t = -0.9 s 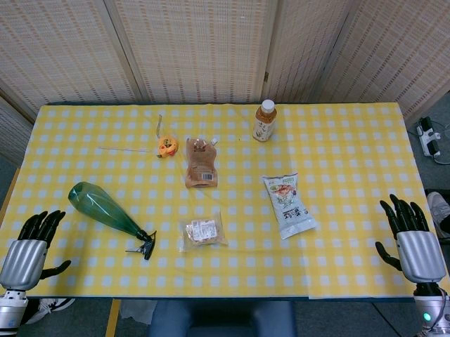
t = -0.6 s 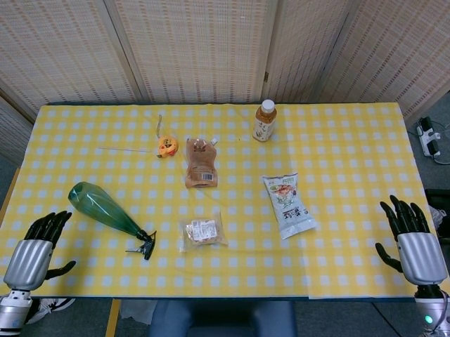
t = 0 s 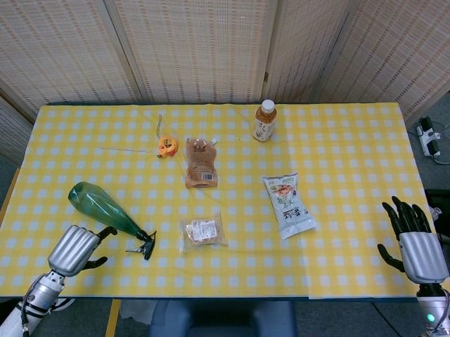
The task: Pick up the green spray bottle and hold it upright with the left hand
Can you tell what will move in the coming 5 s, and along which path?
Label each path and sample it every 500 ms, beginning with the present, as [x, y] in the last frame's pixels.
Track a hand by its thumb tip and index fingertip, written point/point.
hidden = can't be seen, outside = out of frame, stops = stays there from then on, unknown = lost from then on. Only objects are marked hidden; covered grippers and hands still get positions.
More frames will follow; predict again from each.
green spray bottle: [108, 214] [108, 214] [108, 214] [107, 214] [107, 213] [110, 214] [116, 223] [109, 206] [105, 203] [108, 203] [110, 203]
left robot hand: [106, 259]/[115, 232] [140, 249]/[147, 227] [139, 248]/[150, 225] [135, 241]/[147, 223] [136, 235]/[143, 224] [130, 230]/[136, 219] [108, 234]/[118, 211] [83, 214]/[89, 186] [78, 208]/[83, 181] [84, 205]/[90, 180] [91, 205]/[89, 171]
right robot hand: [380, 245]/[383, 203] [379, 247]/[382, 204] [385, 251]/[387, 208] [389, 251]/[393, 207] stops

